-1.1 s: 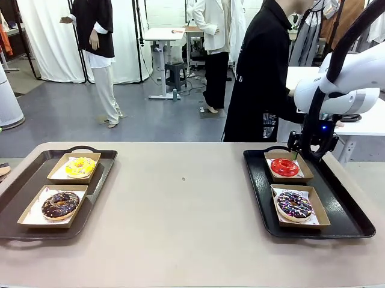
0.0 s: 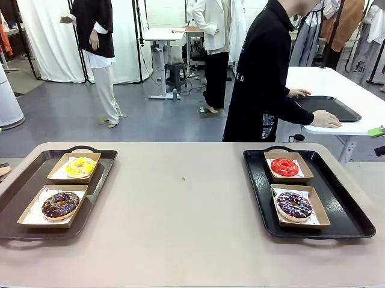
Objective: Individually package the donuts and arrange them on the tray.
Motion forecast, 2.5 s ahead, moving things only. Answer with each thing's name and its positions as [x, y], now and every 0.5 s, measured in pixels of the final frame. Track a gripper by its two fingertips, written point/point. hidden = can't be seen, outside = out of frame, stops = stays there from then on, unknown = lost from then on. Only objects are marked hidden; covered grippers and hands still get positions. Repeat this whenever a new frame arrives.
robot's right gripper: [377, 154]/[370, 136] outside stops

